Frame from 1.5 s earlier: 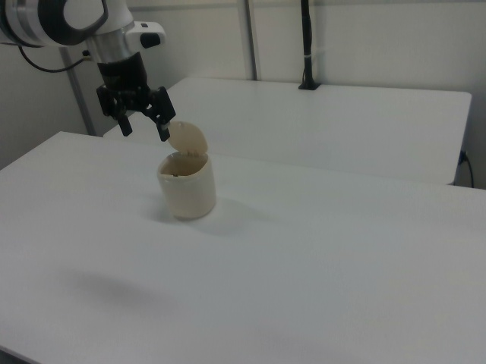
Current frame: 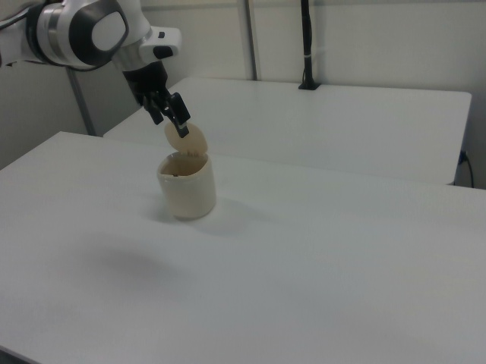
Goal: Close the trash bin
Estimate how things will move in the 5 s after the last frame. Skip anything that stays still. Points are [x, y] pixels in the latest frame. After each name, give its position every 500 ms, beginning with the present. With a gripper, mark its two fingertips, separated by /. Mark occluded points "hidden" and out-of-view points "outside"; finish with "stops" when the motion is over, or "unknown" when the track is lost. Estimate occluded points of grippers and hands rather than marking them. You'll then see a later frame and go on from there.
cream trash bin lid: [186, 139] [186, 139] [186, 139] [186, 139] [186, 139] [185, 142] [185, 153] [184, 162] [183, 163] stops
gripper: [185, 135]/[161, 123] [182, 108]/[172, 97] [186, 92]/[186, 91] [190, 107]/[190, 107] [191, 115]/[191, 115] [190, 129]/[190, 129] [189, 148]/[188, 148] [184, 164]/[184, 164] [180, 167]/[179, 167] [179, 165]/[179, 165] [159, 139]/[156, 136]

